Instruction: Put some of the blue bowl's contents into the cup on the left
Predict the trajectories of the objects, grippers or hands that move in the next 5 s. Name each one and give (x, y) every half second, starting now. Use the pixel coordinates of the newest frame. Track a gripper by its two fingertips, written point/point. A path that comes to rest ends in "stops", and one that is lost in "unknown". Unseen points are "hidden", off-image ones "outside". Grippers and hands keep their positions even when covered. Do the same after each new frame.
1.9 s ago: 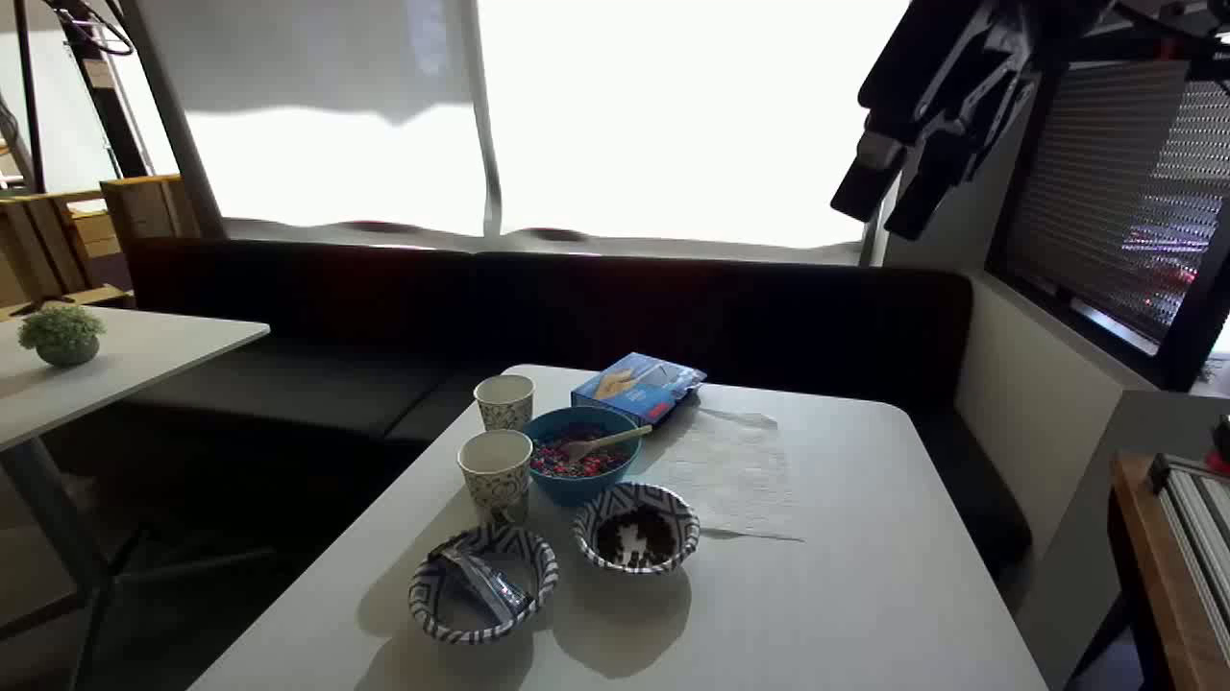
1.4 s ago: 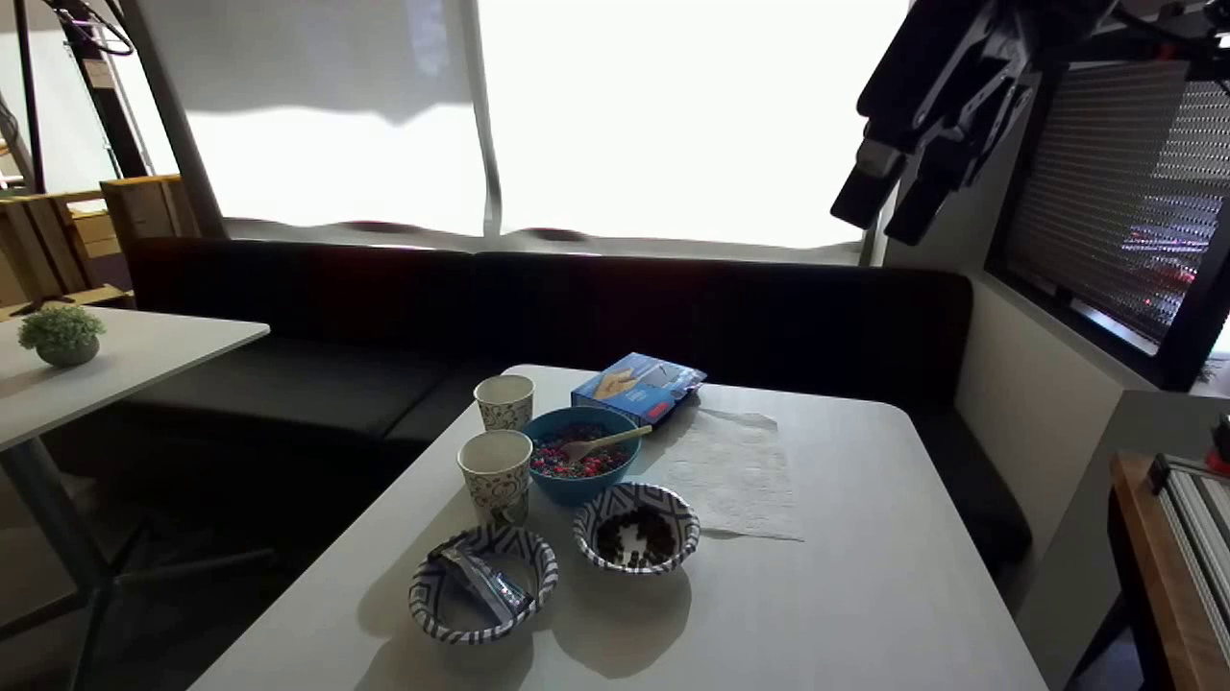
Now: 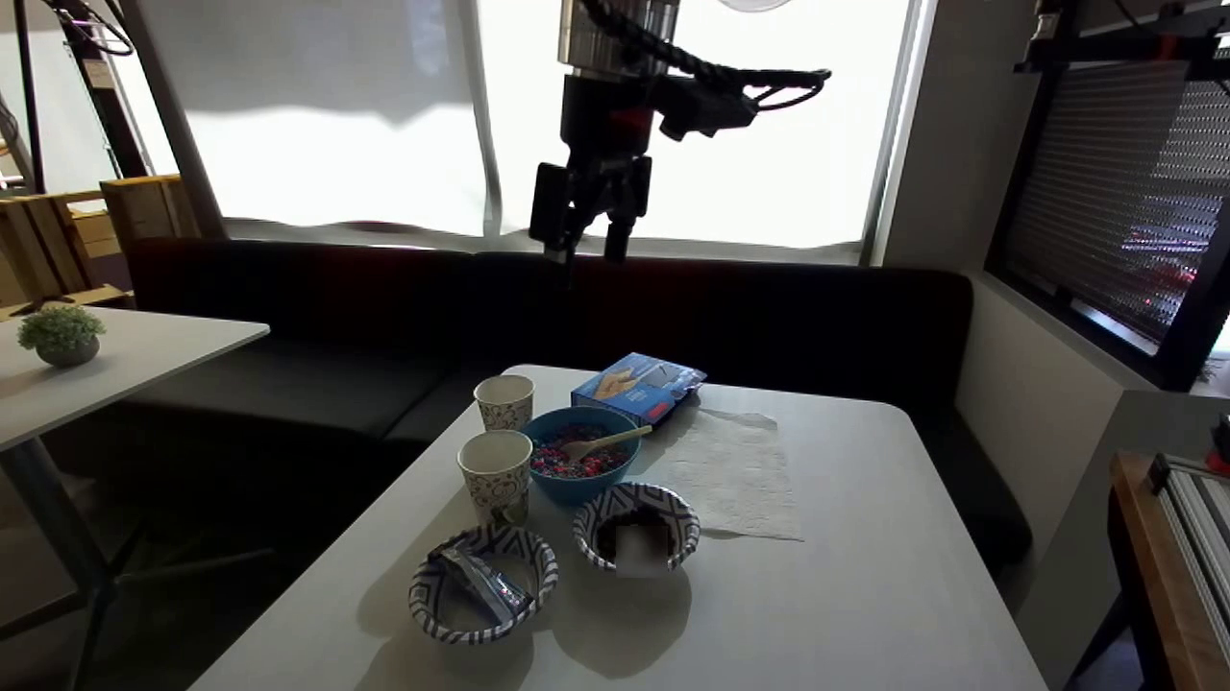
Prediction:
gripper: (614, 260)/(565, 283) (535, 266)/(485, 283) (520, 264)/(469, 279) (523, 251)/(477, 267) (562, 229)/(529, 244) (572, 227)/(551, 235) (563, 224)/(544, 227) (503, 189)/(471, 202) (603, 232)/(594, 255) (624, 238)/(619, 262) (628, 254)/(627, 284)

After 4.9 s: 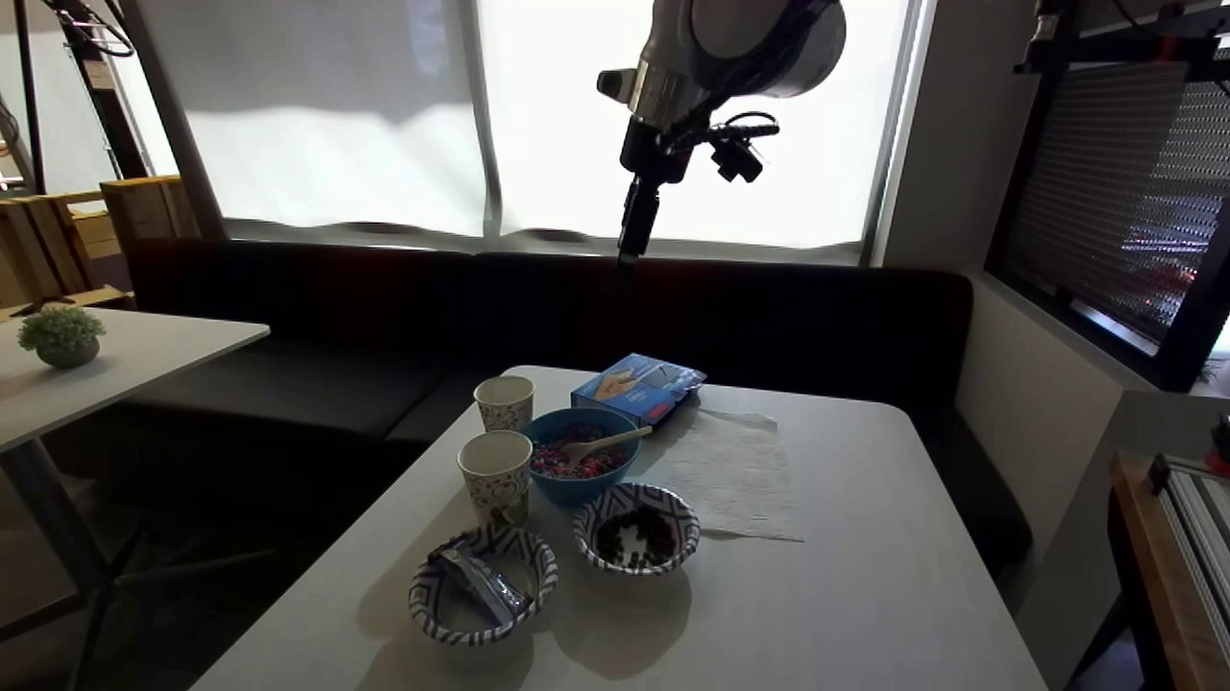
gripper: (625, 248)/(622, 276) (674, 309)/(676, 346) (688, 362)/(701, 403) (668, 364)/(677, 403) (637, 384)/(643, 424) (627, 398)/(632, 440) (625, 399)/(631, 441) (614, 408)/(619, 444) (600, 425)/(604, 457) (599, 427)/(602, 459) (606, 431)/(606, 448)

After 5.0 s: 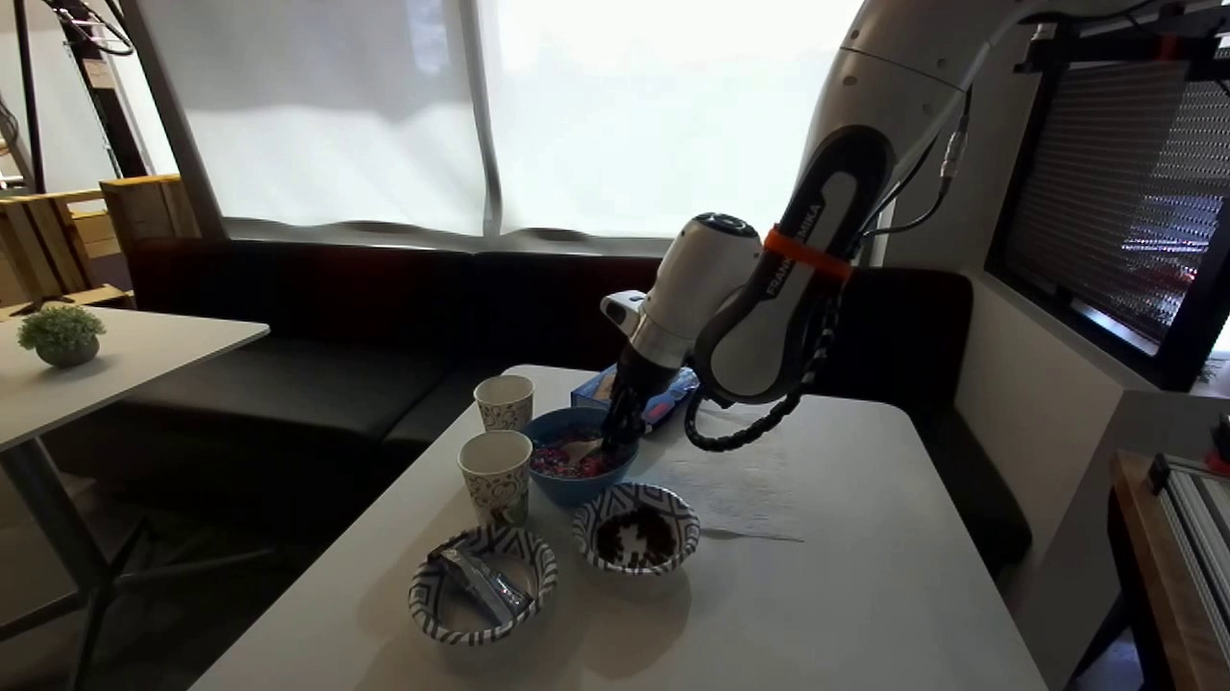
cream plastic spoon: (602, 443) (598, 442) (610, 431) (624, 419) (634, 422) (635, 429) (623, 430) (611, 430) (605, 430) stops
gripper: (606, 431)/(606, 448) (599, 440)/(600, 447) (605, 438)/(606, 445) (625, 416)/(626, 422) (645, 413)/(646, 420) (642, 421)/(644, 427) (626, 426)/(627, 432) (616, 425)/(616, 431) (612, 426)/(613, 432) (611, 419)/(613, 425) (601, 416)/(603, 422)

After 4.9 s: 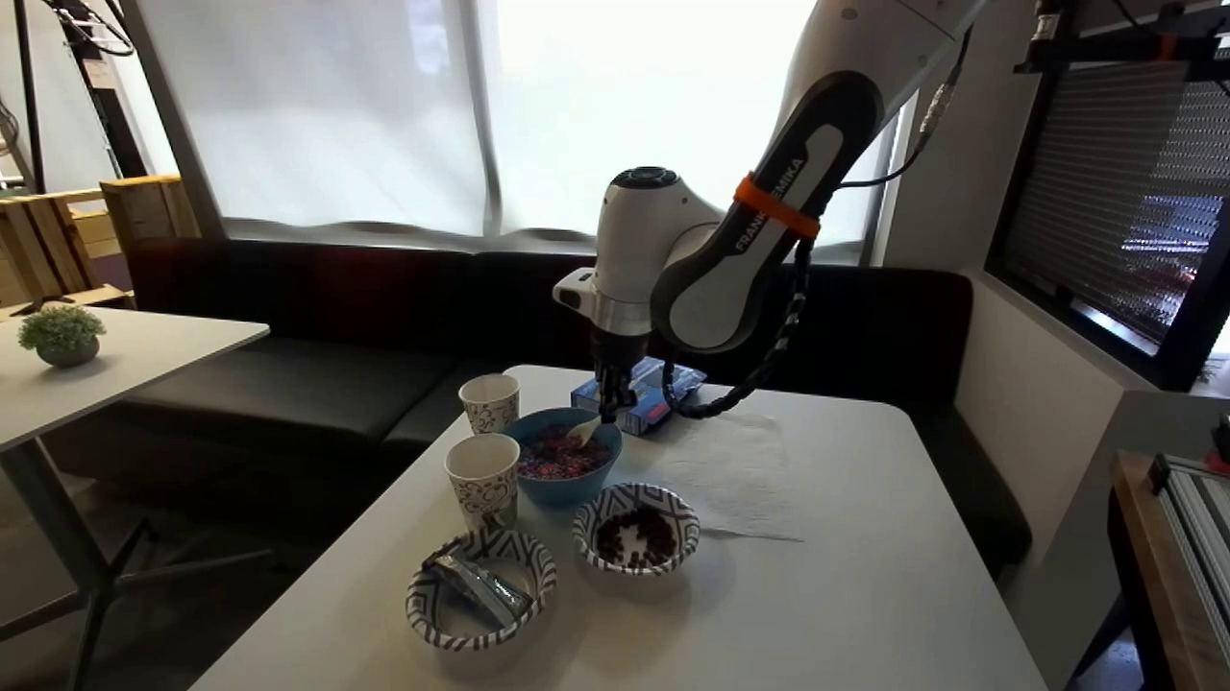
cream plastic spoon: (602, 420) (594, 429) (588, 436) (588, 439) (589, 442) (595, 443) (591, 432) (581, 416) (570, 400) (553, 385) (539, 371)
spoonful of colorful bits: (557, 457) (557, 457) (557, 457) (557, 455) (559, 455) (565, 455) (561, 442) (553, 422) (545, 402) (524, 388) (508, 374)
gripper: (605, 413)/(607, 419) (591, 423)/(594, 429) (586, 431)/(588, 437) (587, 434)/(589, 440) (588, 439)/(589, 444) (594, 442)/(596, 447) (604, 432)/(606, 436) (602, 411)/(604, 416) (587, 395)/(588, 400) (564, 384)/(564, 389) (551, 372)/(550, 376)

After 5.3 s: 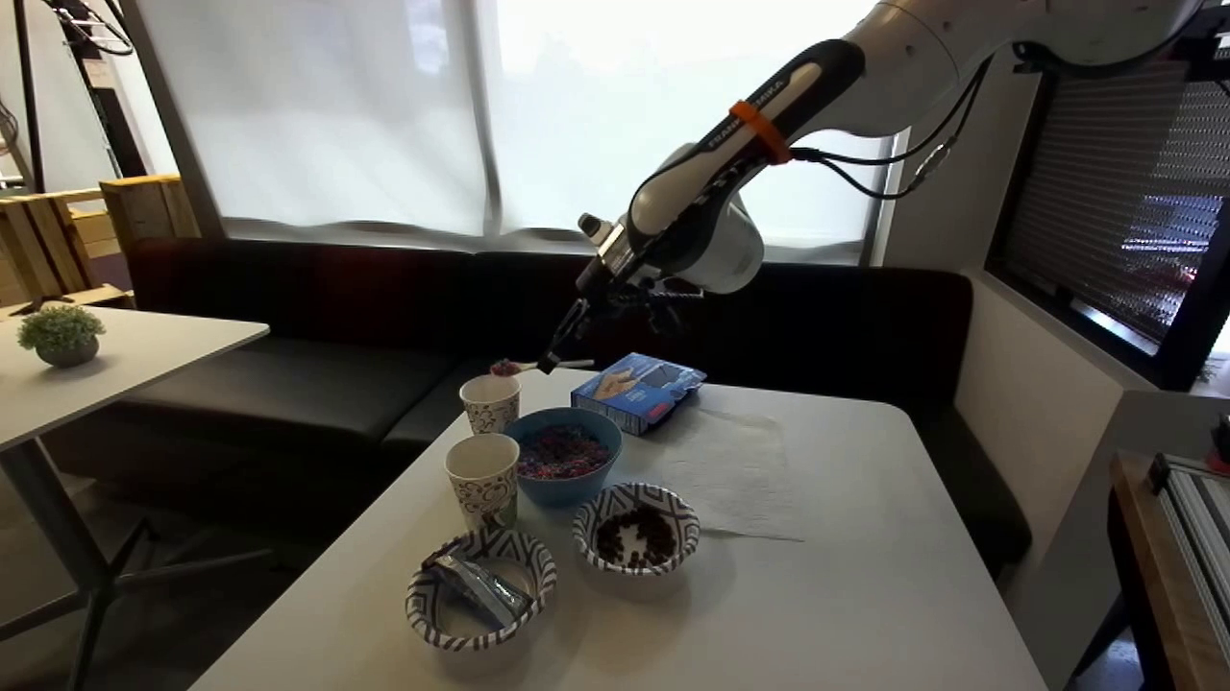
cream plastic spoon: (534, 365) (527, 366) (517, 372) (515, 372) (513, 372) (513, 370) (512, 362) (511, 356) (517, 358) (516, 339) (543, 335)
spoonful of colorful bits: (504, 369) (496, 369) (488, 380) (488, 382) (488, 390) (486, 386) (486, 384) hidden hidden hidden hidden
gripper: (545, 366)/(544, 370) (534, 367)/(532, 371) (527, 374)/(525, 378) (526, 372)/(525, 378) (524, 376)/(524, 382) (521, 367)/(522, 373) (515, 357)/(517, 364) (509, 345)/(512, 352) (515, 352)/(519, 360) (514, 332)/(517, 340) (545, 333)/(547, 341)

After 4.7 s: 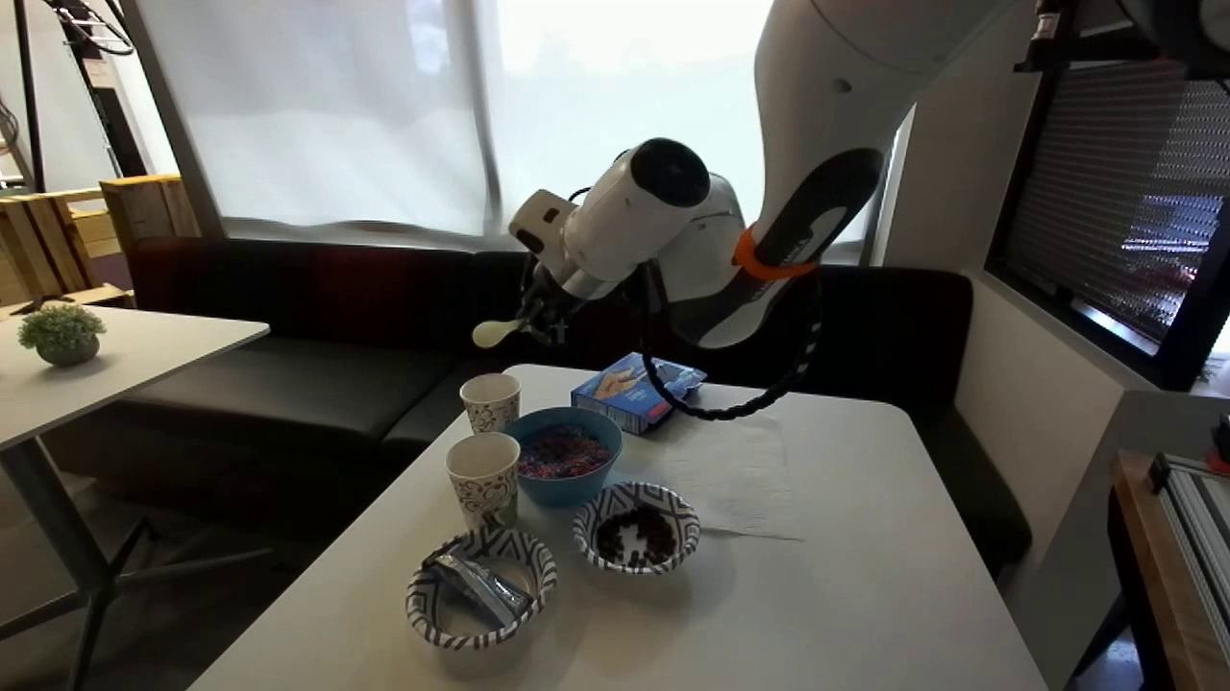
cream plastic spoon: (513, 324) (568, 344) (606, 362) (618, 381) (616, 399) (594, 418) (580, 430) stops
gripper: (521, 320)/(523, 329) (570, 340)/(571, 349) (631, 362)/(631, 370) (643, 383)/(643, 389) (626, 395)/(626, 401) (603, 412)/(602, 417) (585, 429)/(584, 435) (581, 429)/(580, 438) (578, 421)/(576, 452) (563, 364)/(559, 404) (647, 333)/(641, 369)

